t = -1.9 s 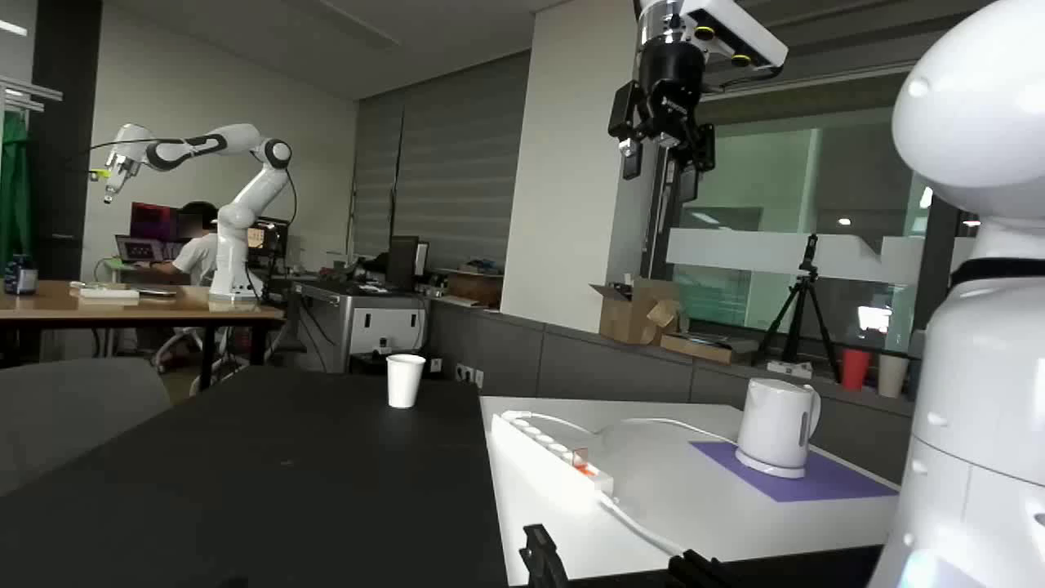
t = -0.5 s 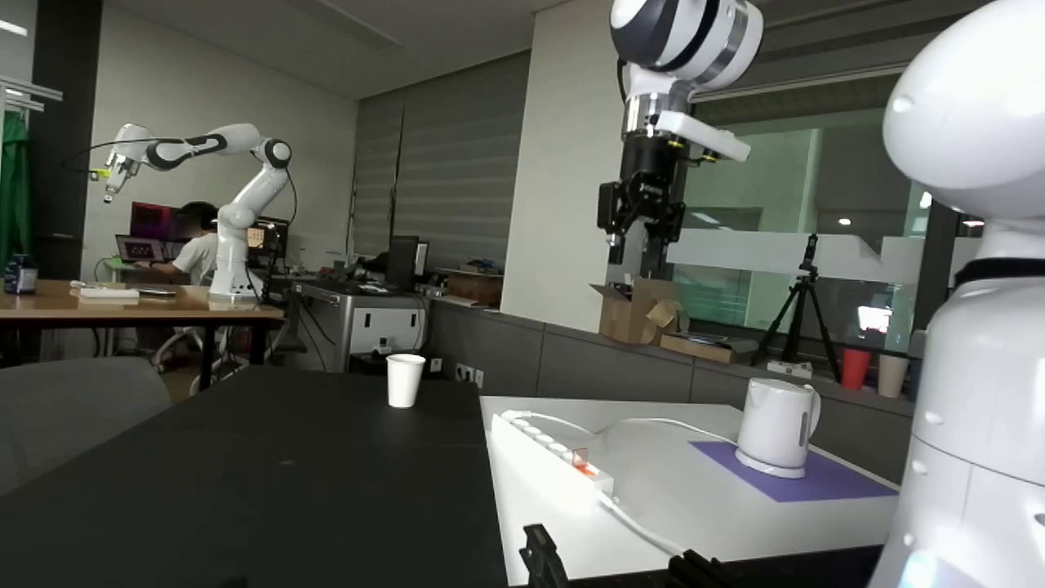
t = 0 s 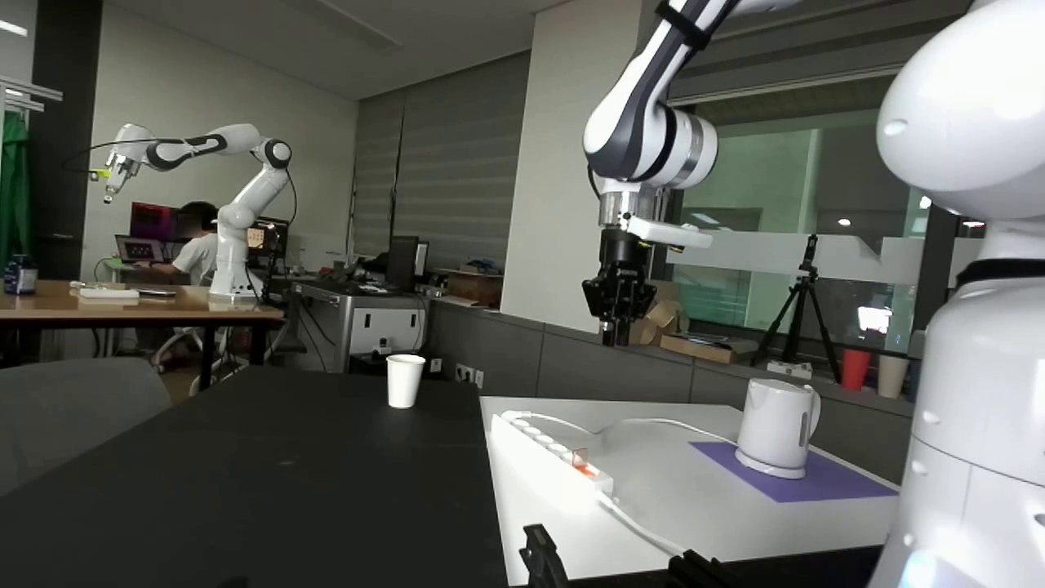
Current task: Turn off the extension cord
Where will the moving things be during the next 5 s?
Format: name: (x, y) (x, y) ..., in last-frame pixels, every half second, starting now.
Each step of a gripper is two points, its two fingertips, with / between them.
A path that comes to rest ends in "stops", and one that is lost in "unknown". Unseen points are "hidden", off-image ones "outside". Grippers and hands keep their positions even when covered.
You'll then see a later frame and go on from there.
gripper: (620, 343)/(608, 344) (610, 362)/(609, 362) (609, 361)/(609, 361) (609, 364)/(609, 364) (605, 401)/(605, 401) (589, 441)/(588, 441) (581, 463)/(580, 463) (580, 465)/(580, 465) (572, 465)/(571, 465) (580, 467)/(579, 467) (582, 462)/(581, 462)

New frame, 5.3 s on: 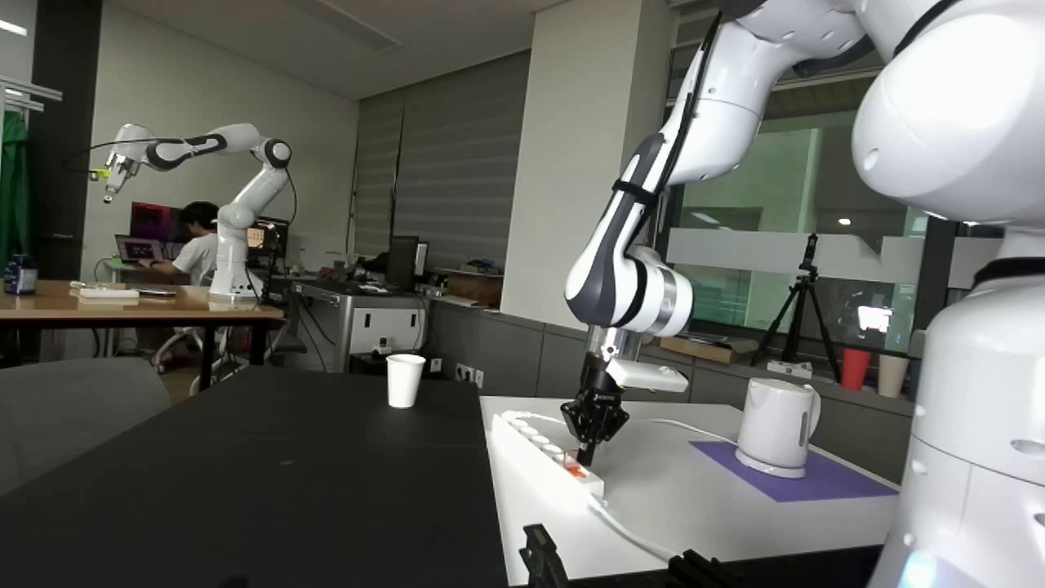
gripper: (584, 462)/(583, 462) (588, 467)/(588, 467) (585, 470)/(584, 470) (582, 471)/(582, 472) (581, 473)/(580, 473) (580, 473)/(579, 473) (571, 473)/(571, 474) (564, 466)/(564, 466) (574, 413)/(573, 413) (594, 382)/(584, 386) (608, 374)/(582, 383)

